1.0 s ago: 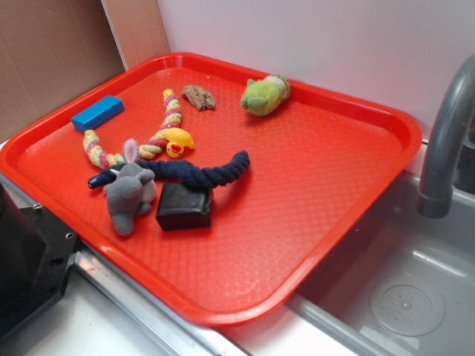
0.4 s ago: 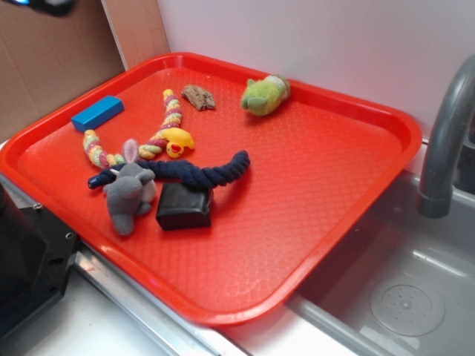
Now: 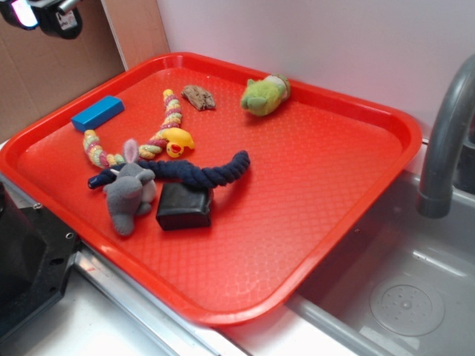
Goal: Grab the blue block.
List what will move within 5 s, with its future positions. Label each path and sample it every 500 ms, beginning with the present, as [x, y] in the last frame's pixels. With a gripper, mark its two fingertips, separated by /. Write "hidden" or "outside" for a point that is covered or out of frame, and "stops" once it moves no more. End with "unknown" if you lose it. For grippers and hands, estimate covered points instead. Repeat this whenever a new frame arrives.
robot's right gripper: [40, 27]/[73, 34] [40, 27]/[73, 34] [68, 86]/[98, 96] [50, 123]/[78, 139] [29, 137]/[53, 156] [53, 125]/[80, 138] [54, 123]/[82, 139] [68, 125]/[95, 148] [48, 119]/[75, 137] [48, 99]/[76, 111] [78, 110]/[104, 123]

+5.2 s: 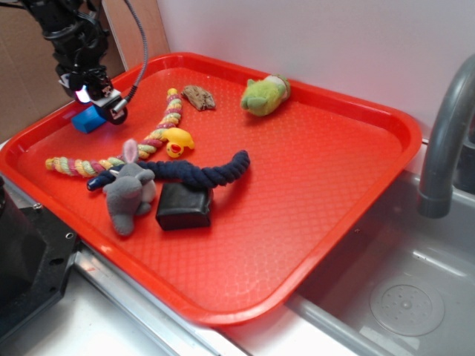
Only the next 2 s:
blue block: [99, 114] [104, 116] [111, 119] [83, 76] [34, 1]
robot's right gripper: [90, 108]/[116, 122] [104, 129]/[131, 144] [107, 134]/[131, 145] [79, 107]/[95, 111] [47, 14]/[64, 13]

